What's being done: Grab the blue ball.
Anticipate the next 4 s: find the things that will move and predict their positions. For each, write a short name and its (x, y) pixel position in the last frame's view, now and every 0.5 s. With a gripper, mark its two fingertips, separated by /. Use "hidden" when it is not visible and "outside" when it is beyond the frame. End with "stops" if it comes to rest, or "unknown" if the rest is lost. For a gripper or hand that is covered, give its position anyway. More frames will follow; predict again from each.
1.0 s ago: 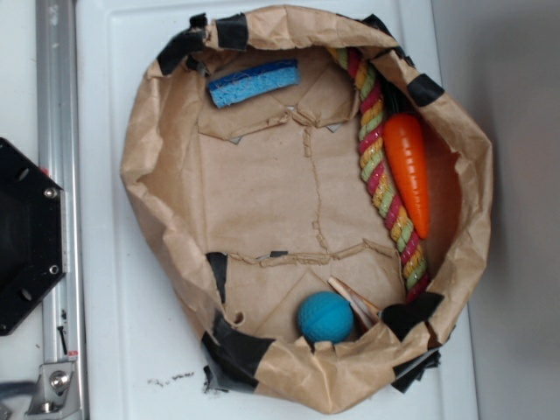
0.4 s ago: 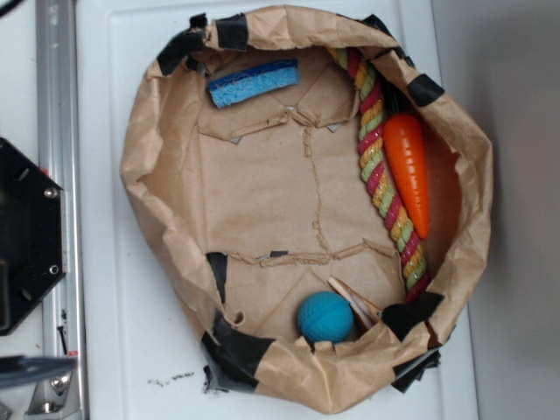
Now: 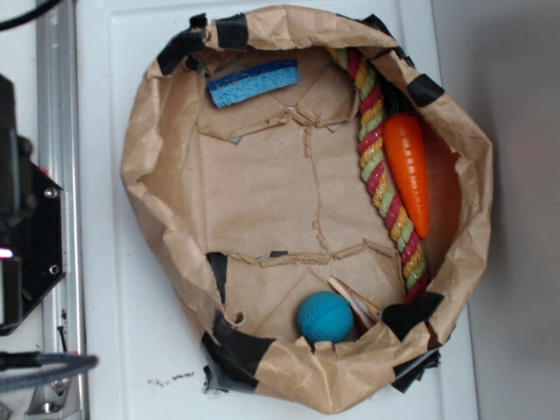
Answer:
blue ball: (325, 318) (325, 318) (325, 318) (325, 318) (325, 318) (316, 319) (302, 320) hidden hidden
robot's right gripper: (10, 149)/(2, 281) (14, 153)/(6, 285) (234, 165)/(290, 260) (294, 202)/(372, 250) (301, 292)/(375, 333) (306, 343)/(360, 380) (281, 361)/(306, 390) (287, 307)/(301, 330) (290, 218)/(299, 245)

